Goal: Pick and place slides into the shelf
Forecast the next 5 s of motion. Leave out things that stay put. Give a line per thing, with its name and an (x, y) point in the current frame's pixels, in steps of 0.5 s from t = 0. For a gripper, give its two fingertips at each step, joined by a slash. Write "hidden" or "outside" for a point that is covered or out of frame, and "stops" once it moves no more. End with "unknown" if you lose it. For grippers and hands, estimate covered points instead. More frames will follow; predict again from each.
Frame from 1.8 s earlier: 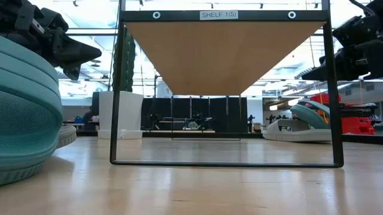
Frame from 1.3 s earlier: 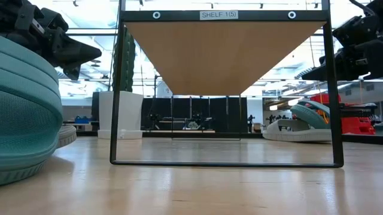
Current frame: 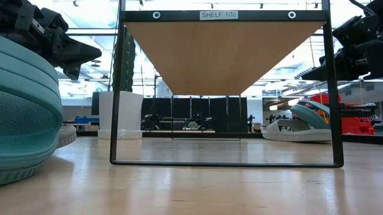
robot's right gripper: (297, 72)/(296, 72) (297, 71)/(296, 72) (297, 72)/(296, 72) (296, 70)/(295, 70) (295, 67)/(295, 69) (294, 68)/(294, 69) (291, 47)/(291, 49) (303, 17)/(303, 19) (300, 35)/(305, 39) (298, 64)/(304, 66) (304, 77)/(310, 78)

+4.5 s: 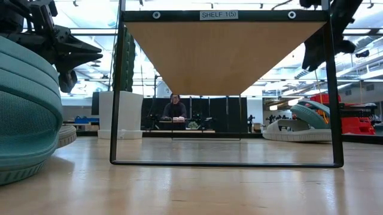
teal slide sandal: (315, 117) (315, 117) (315, 117) (315, 117) (315, 117) (314, 118) (312, 120) (308, 118) (302, 114) (299, 110) (297, 88)
white slide sandal: (297, 131) (297, 131) (297, 131) (297, 131) (297, 131) (297, 131) (297, 131) (294, 131) (289, 131) (284, 131) (285, 131)
robot's right gripper: (298, 64)/(304, 66) (304, 77)/(310, 78) (307, 81)/(317, 82) (305, 91)/(322, 92) (301, 91)/(315, 91) (300, 103)/(313, 98) (297, 108)/(308, 104) (301, 107)/(303, 105) (300, 100)/(300, 100) (297, 90)/(297, 90) (309, 75)/(309, 75)

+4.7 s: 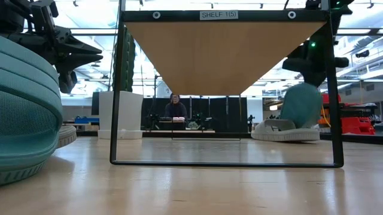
teal slide sandal: (301, 108) (294, 75) (282, 46) (265, 29) (243, 18) (220, 7) hidden hidden hidden hidden (226, 3)
robot's right gripper: (303, 88)/(303, 88) (303, 57)/(303, 57) (287, 27)/(287, 27) (263, 21)/(263, 21) (261, 12)/(261, 13) outside outside outside outside outside outside

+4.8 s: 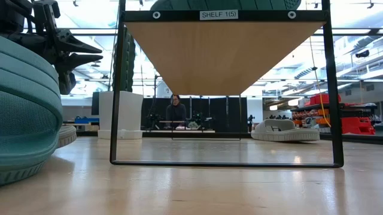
teal slide sandal: (226, 3) (226, 4) (226, 4) (223, 5) (220, 5) (225, 6) (232, 9) (228, 12) (234, 12) (239, 15) (243, 17)
wooden shelf with black metal frame: (223, 66) (218, 65) (213, 65) (210, 64) stops
robot's right gripper: outside outside outside outside outside outside outside outside outside outside (261, 12)/(257, 16)

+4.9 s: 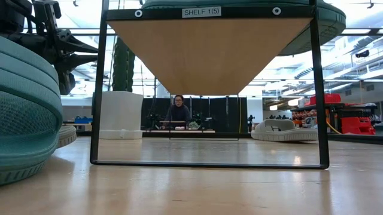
teal slide sandal: (243, 17) (244, 17) (244, 17) (254, 13) stops
robot's right gripper: outside/(255, 5) (262, 24)/(262, 24) (269, 39)/(269, 39) (273, 22)/(273, 22) (268, 35)/(268, 35) (284, 20)/(284, 20) (328, 52)/(328, 52) (345, 69)/(345, 69) (351, 77)/(351, 77) (327, 73)/(327, 74) (322, 77)/(322, 79)

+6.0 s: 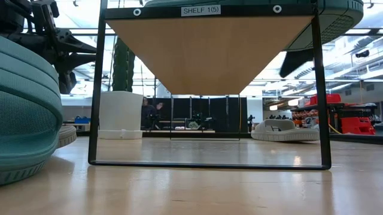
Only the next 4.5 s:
white slide sandal: (285, 131) (285, 131) (285, 131) (285, 131) (284, 132) (283, 132) (286, 121) (285, 93) (281, 64) hidden
robot's right gripper: (274, 69)/(275, 71) (276, 97)/(277, 93) (267, 103)/(270, 99) (270, 114)/(272, 109) (269, 125)/(272, 120) (272, 122)/(272, 122) (274, 107)/(274, 107) (277, 75)/(277, 75) (272, 52)/(272, 52) (247, 17)/(247, 17)

